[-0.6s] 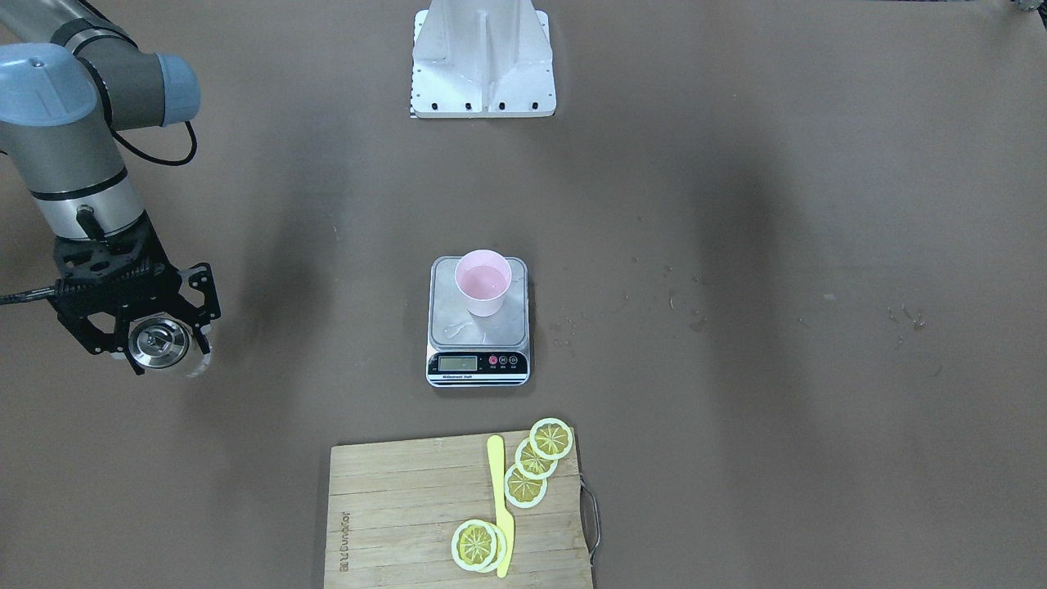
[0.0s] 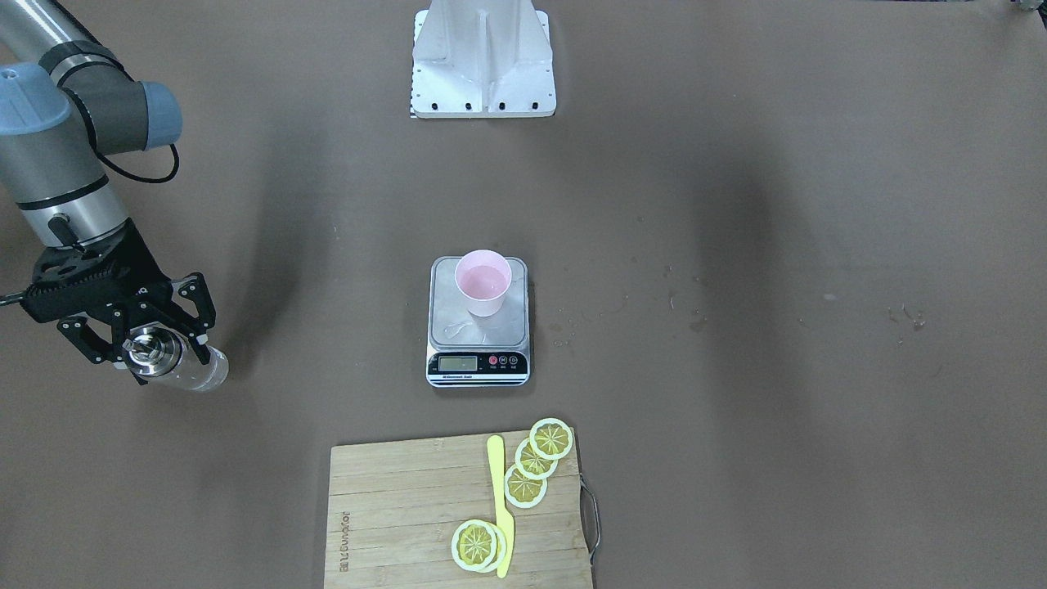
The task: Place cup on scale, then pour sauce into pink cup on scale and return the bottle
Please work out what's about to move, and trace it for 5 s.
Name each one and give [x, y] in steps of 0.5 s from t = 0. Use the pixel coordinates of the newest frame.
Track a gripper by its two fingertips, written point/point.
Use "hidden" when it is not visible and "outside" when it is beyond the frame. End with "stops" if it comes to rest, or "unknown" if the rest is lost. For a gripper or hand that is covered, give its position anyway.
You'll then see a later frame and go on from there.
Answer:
clear glass bottle with metal cap: [178, 358] [179, 369] [180, 380] [181, 386] [184, 385] [186, 385] [190, 384] stops
robot's right gripper: [204, 362]/[149, 380] [200, 378]/[146, 396] [201, 389]/[148, 408] [205, 389]/[153, 408] [209, 388]/[157, 408] [211, 387]/[160, 406] [216, 381]/[151, 405] [217, 376]/[144, 403] [217, 361]/[147, 388] [226, 344]/[158, 371] [193, 297]/[126, 321]

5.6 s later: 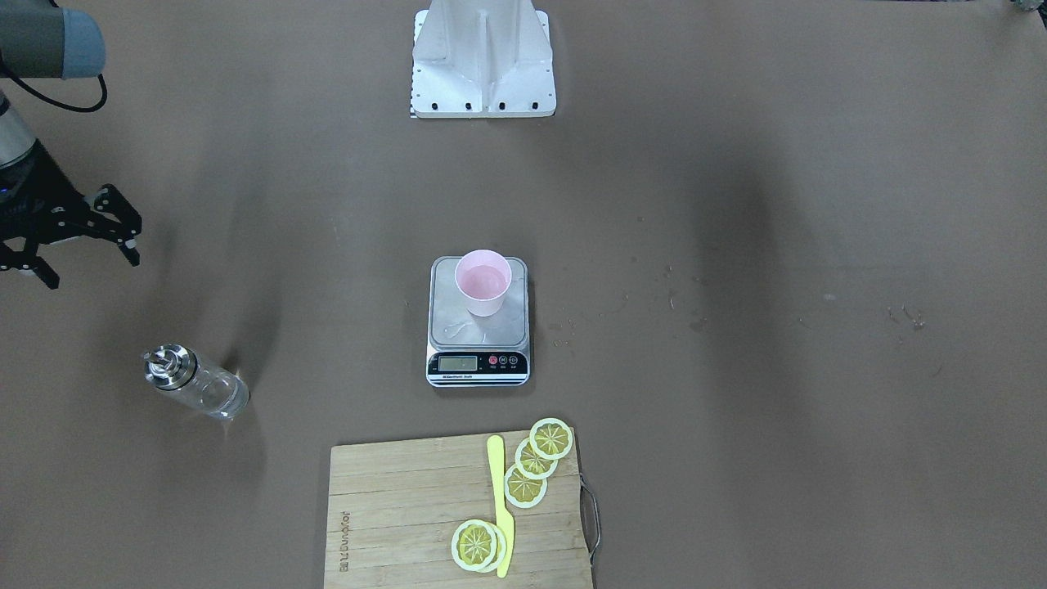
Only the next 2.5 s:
robot's right gripper: [134, 263]/[59, 284] [17, 309]/outside outside outside outside outside

